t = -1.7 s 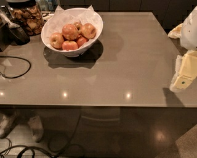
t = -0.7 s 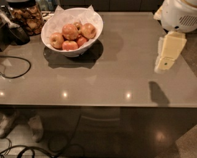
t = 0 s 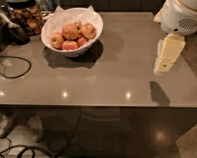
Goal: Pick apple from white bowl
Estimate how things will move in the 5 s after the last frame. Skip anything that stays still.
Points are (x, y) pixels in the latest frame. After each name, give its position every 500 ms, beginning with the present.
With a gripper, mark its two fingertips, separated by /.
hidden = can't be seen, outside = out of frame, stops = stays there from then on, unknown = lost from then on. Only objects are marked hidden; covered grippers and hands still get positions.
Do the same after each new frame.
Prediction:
robot gripper: (159, 73)/(161, 56) (146, 67)/(149, 50) (133, 61)/(136, 43) (128, 56)/(131, 38) (115, 45)/(119, 27) (103, 35)/(108, 18) (95, 27)/(100, 11) (88, 22)/(93, 6) (78, 19)/(84, 4) (69, 19)/(77, 4) (64, 21)/(74, 6)

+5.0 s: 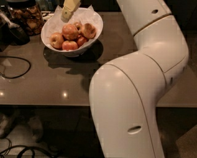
robot gripper: (64, 21)/(74, 6) (65, 22)/(74, 8) (65, 23)/(75, 9) (65, 24)/(76, 11) (67, 25)/(78, 12) (66, 28)/(78, 15) (65, 31)/(77, 18) (65, 34)/(77, 22) (63, 37)/(76, 25) (63, 39)/(75, 26) (64, 39)/(74, 28)

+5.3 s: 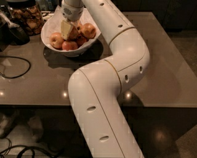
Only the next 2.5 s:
red-yellow apple: (70, 32) (70, 32) (69, 31) (66, 24) (64, 14) (59, 12)
robot gripper: (65, 38)/(74, 28) (65, 38)/(74, 28) (64, 37)/(72, 27) (60, 29)/(69, 19) (58, 19)/(66, 9) (53, 19)/(61, 7)

